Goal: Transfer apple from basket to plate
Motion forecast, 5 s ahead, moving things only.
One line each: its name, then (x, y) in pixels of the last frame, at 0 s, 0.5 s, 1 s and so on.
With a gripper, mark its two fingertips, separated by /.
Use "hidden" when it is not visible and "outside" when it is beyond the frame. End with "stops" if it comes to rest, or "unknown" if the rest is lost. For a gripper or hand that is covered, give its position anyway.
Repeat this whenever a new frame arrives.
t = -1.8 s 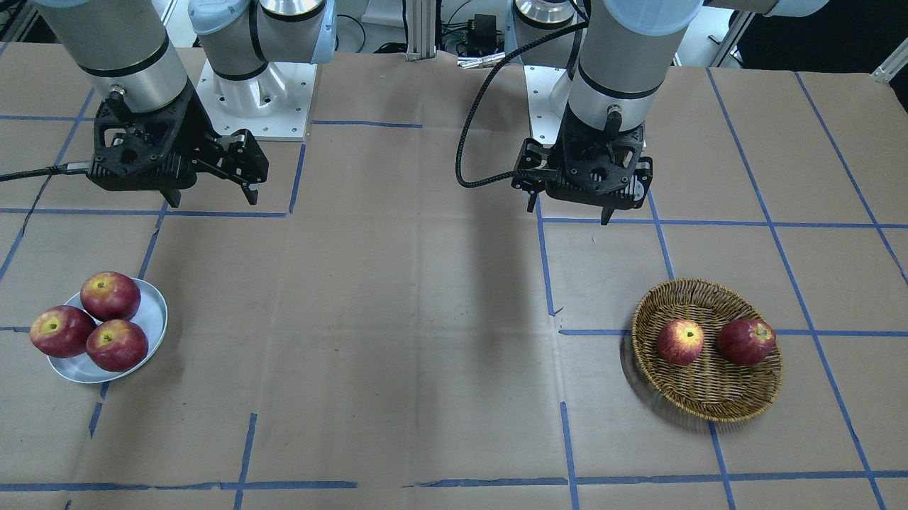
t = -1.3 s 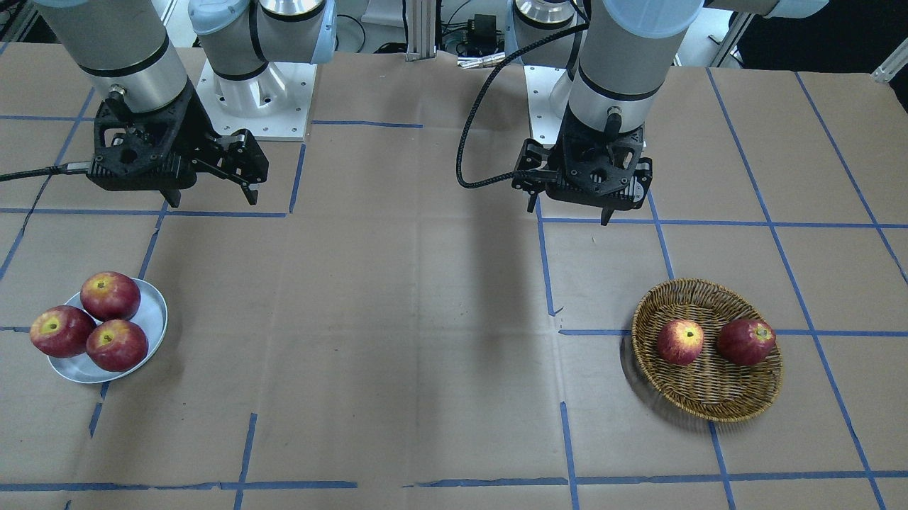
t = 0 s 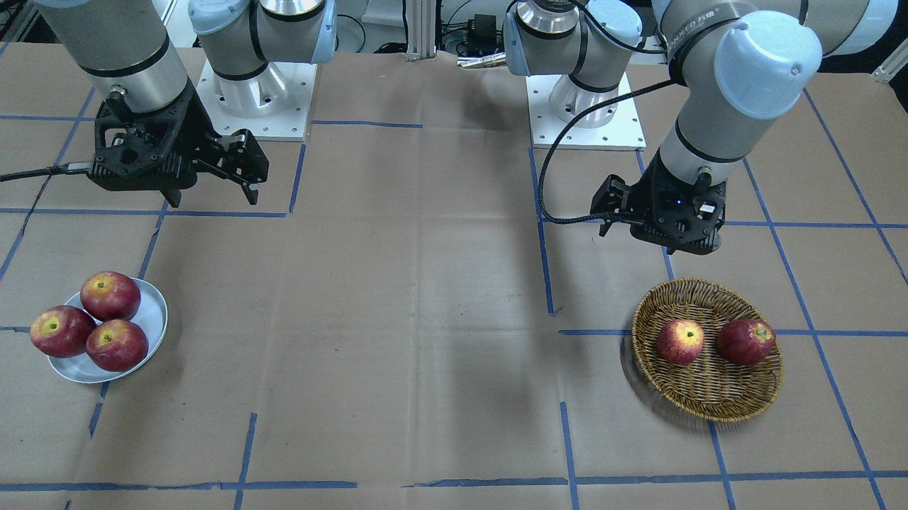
red-yellow apple: (681, 341) (681, 341) (681, 341) (681, 341) (666, 343) (650, 345) (583, 344) (451, 341) (411, 336) (409, 332) (412, 328)
robot's left gripper: (664, 249)/(603, 232) (706, 297)/(649, 281) (714, 339)/(660, 321) (711, 355)/(661, 335) (704, 352)/(663, 336) (692, 349)/(663, 339) (600, 338)/(568, 333) (461, 339)/(430, 337) (419, 332)/(391, 330) (423, 327)/(394, 325) (435, 325)/(386, 321)

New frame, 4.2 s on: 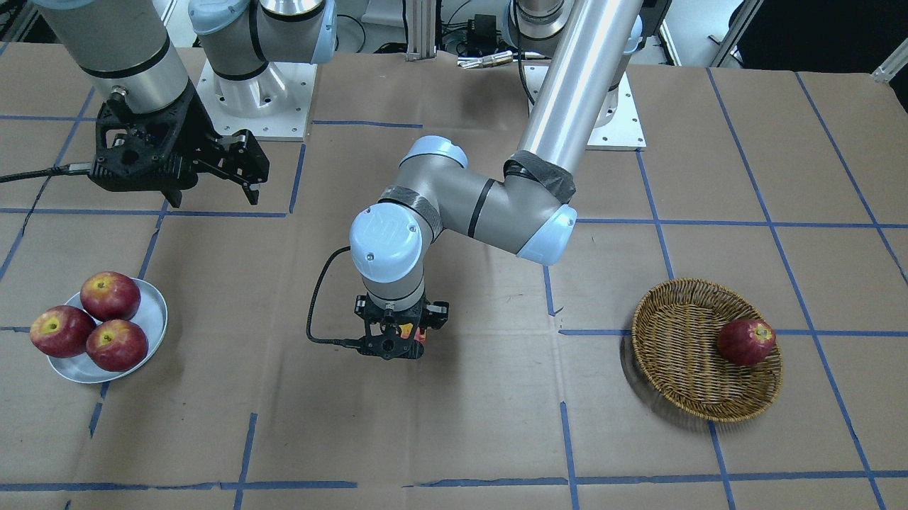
red-yellow apple: (407, 334) (410, 331) (413, 327) (413, 327) (413, 327) (413, 327) (413, 327) (413, 327) (399, 323) (381, 317) (289, 300)
robot's left gripper: (421, 330)/(393, 327) (424, 328)/(395, 325) (442, 323)/(389, 319) (509, 281)/(446, 277) (614, 208)/(546, 203) (653, 179)/(582, 169) (655, 178)/(585, 168) stops
robot's right gripper: (254, 199)/(184, 202) (254, 199)/(184, 202) (254, 199)/(184, 202) (255, 199)/(185, 202) (262, 200)/(192, 202) (367, 256)/(300, 255) (435, 312)/(377, 311) (438, 331)/(386, 330) (430, 332)/(393, 332) (413, 330)/(385, 329) (308, 301)/(276, 301)

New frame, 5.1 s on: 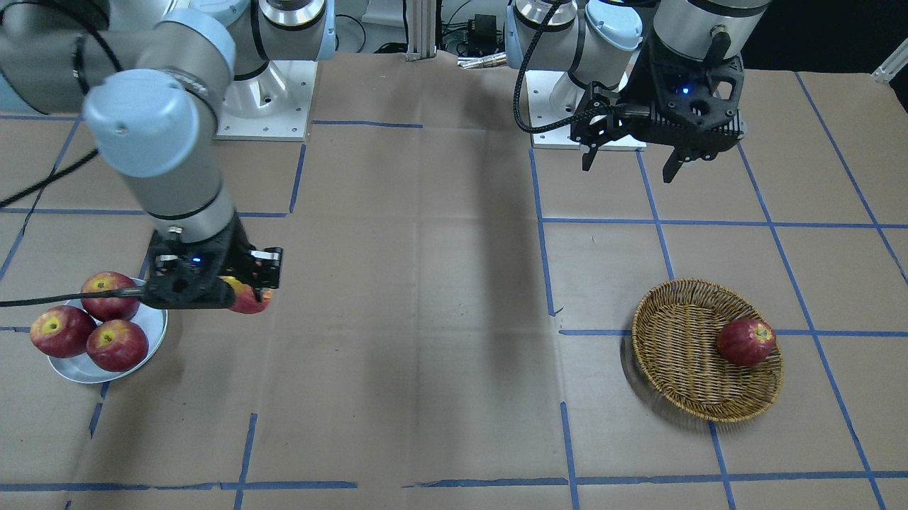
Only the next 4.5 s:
red-yellow apple: (247, 293) (158, 296) (74, 299) (75, 304) stops
robot's right gripper: (261, 295)/(227, 296) (111, 287)/(76, 292) (96, 304)/(63, 309) (95, 314)/(63, 319) (94, 315)/(60, 320) (88, 304)/(19, 314) (133, 260)/(58, 271) (229, 209)/(158, 212) (257, 196)/(187, 196) (254, 198)/(183, 198)

